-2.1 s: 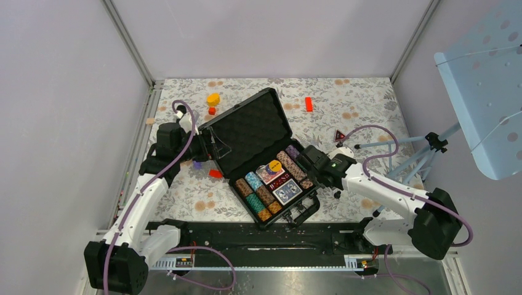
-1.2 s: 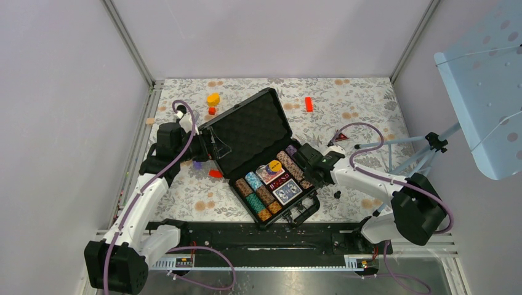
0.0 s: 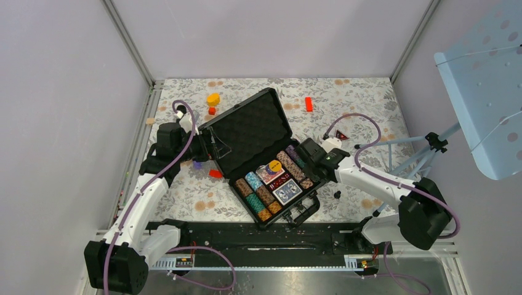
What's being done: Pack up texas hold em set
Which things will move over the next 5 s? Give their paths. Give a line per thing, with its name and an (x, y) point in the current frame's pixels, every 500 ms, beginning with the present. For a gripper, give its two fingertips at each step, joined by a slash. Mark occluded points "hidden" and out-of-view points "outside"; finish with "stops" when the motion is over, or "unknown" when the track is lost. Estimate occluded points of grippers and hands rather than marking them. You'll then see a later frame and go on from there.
robot's right gripper: (309, 173)/(309, 173) (310, 176)/(310, 176) (309, 178)/(309, 178) (309, 177)/(309, 177) (310, 176)/(310, 176) (310, 177)/(310, 177) (309, 177)/(309, 177) (308, 175)/(308, 175) (308, 175)/(308, 175) (309, 174)/(310, 174) (313, 181)/(316, 182)

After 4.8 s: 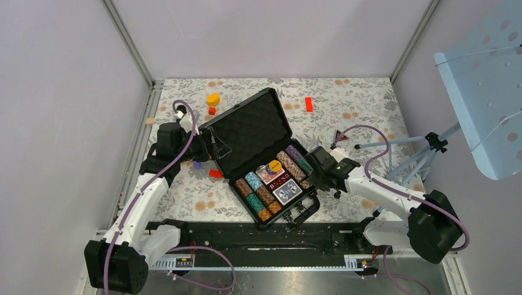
black poker set case: (263, 157) (263, 157) (263, 157) (265, 161) (278, 178) stops
robot's left gripper: (214, 151)/(230, 148) (212, 131)/(228, 127) (194, 102)/(209, 93) (216, 128)/(224, 119) (257, 162)/(266, 159) (259, 170)/(268, 168) (273, 179)/(282, 181) (280, 182)/(288, 184) (285, 181)/(291, 182) (276, 177)/(285, 180) (274, 179)/(283, 182)
robot's right gripper: (312, 181)/(314, 183) (317, 177)/(323, 180) (325, 186)/(331, 189) (329, 183)/(335, 186) (348, 175)/(355, 179) (335, 188)/(340, 191) (321, 196)/(326, 198) stops

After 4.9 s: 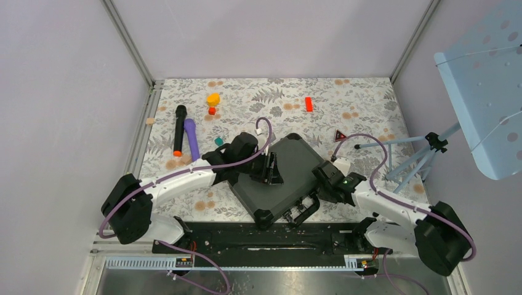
black poker set case: (280, 179) (272, 174) (270, 174) (266, 172) (263, 171) (259, 167) (260, 166) (263, 172) stops
robot's left gripper: (274, 179)/(283, 182) (274, 178)/(283, 180) (264, 173)/(274, 176) (251, 163)/(262, 165) (246, 163)/(257, 166) (222, 152)/(241, 154) (207, 149)/(227, 147) (234, 160)/(250, 162) (267, 177)/(278, 181) (282, 177)/(291, 180) (284, 176)/(291, 178)
robot's right gripper: (321, 195)/(325, 196) (313, 182)/(317, 183) (310, 179)/(315, 179) (308, 178)/(313, 179) (294, 162)/(299, 163) (277, 145)/(281, 147) (266, 136)/(270, 137) (312, 151)/(317, 153) (315, 185)/(320, 186) (310, 190)/(315, 191) (307, 194)/(309, 195)

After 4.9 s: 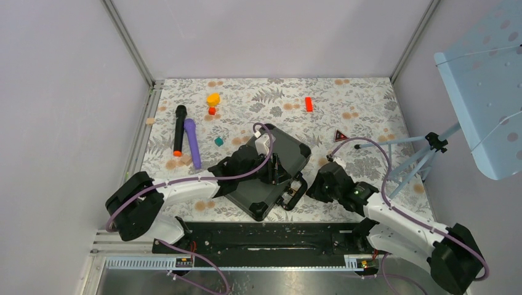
robot's left gripper: (284, 176)/(291, 179) (284, 176)/(291, 178) (284, 177)/(290, 179) (284, 176)/(290, 178) (284, 176)/(290, 178) (284, 176)/(290, 178) (283, 177)/(289, 179) (260, 171)/(268, 172) (228, 146)/(237, 145) (230, 152)/(238, 151) (230, 152)/(238, 151)
robot's right gripper: (307, 193)/(309, 193) (302, 199)/(302, 199) (296, 194)/(296, 194) (295, 190)/(295, 190) (292, 185)/(292, 185) (294, 183)/(294, 183) (293, 192)/(293, 192) (291, 193)/(291, 193) (290, 193)/(290, 193) (290, 193)/(290, 193) (297, 180)/(297, 180)

